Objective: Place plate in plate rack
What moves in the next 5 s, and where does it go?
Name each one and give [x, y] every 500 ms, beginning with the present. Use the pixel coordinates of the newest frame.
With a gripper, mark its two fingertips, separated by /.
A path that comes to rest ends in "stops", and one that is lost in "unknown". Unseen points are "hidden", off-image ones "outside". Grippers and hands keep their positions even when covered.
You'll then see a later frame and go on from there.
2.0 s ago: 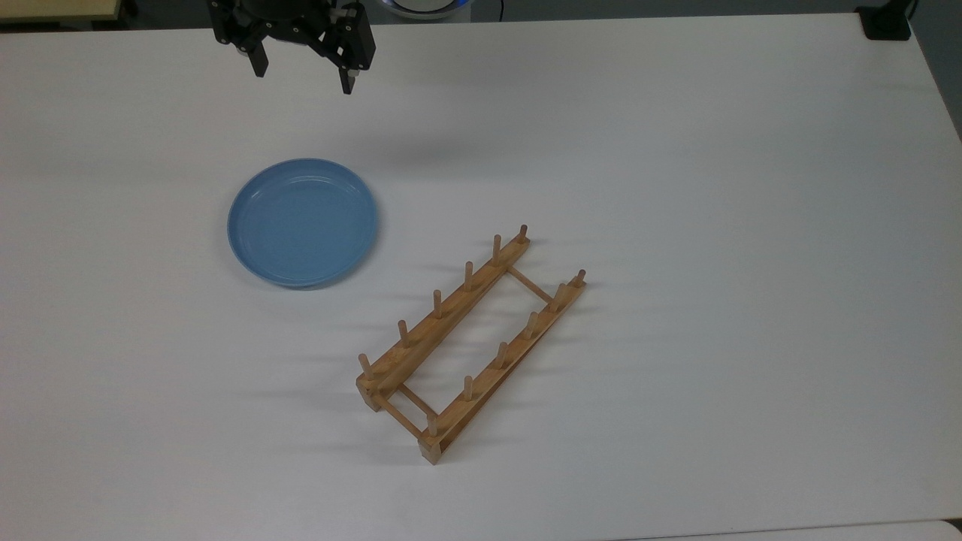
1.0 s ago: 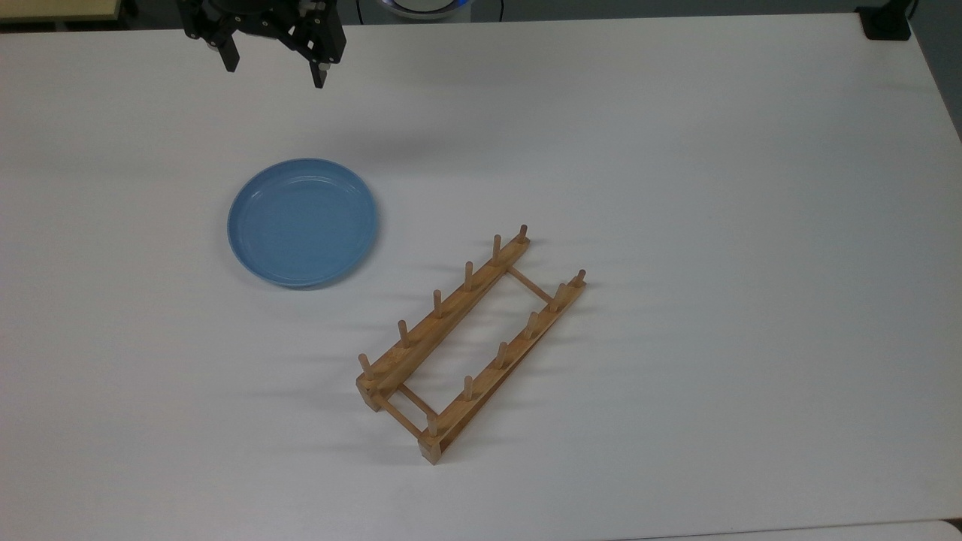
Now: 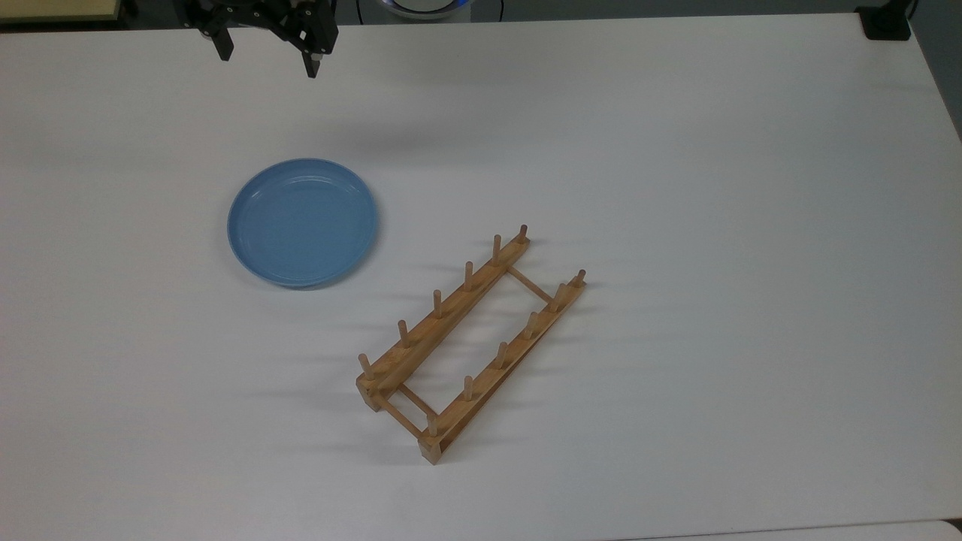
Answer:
gripper: [233, 57]/[310, 73] [243, 58]/[320, 73] [243, 59]/[321, 75] [240, 61]/[317, 77] [236, 77]/[314, 93] [217, 110]/[287, 120] [172, 161]/[235, 164] [187, 214]/[243, 217] [204, 226]/[245, 228] [214, 229]/[242, 230] [227, 233]/[244, 233]

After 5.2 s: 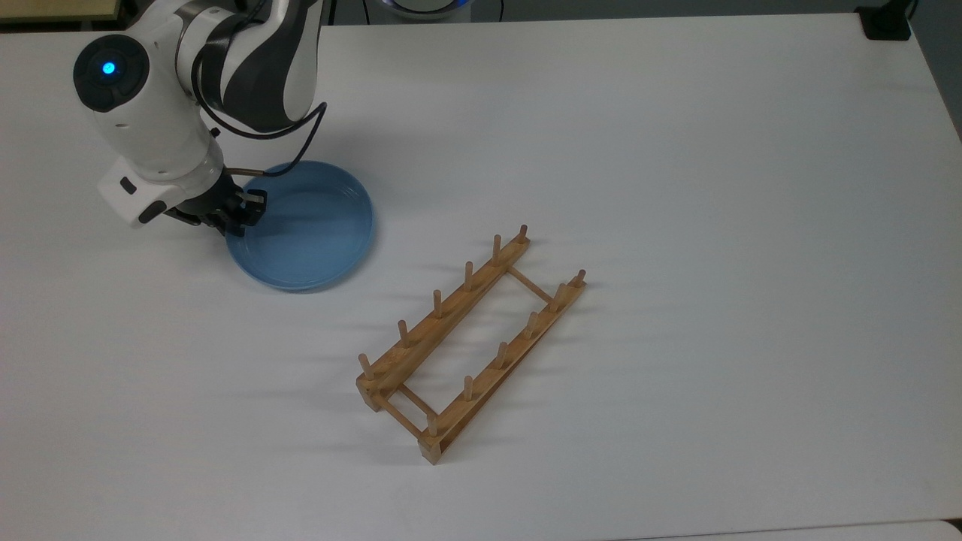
blue plate: [299, 225] [289, 232] [222, 212] [279, 213] [405, 226] [451, 236] [490, 244] [513, 251] [515, 253] [507, 257] [511, 268]
gripper: [229, 233]/[241, 233] [217, 230]/[224, 230] [129, 195]/[134, 195] [141, 159]/[148, 160] [302, 177]/[309, 178] [381, 192]/[386, 193] [437, 212]/[442, 212] [466, 228]/[469, 229] [471, 231]/[474, 231] [467, 233]/[470, 233] [474, 247]/[481, 248]

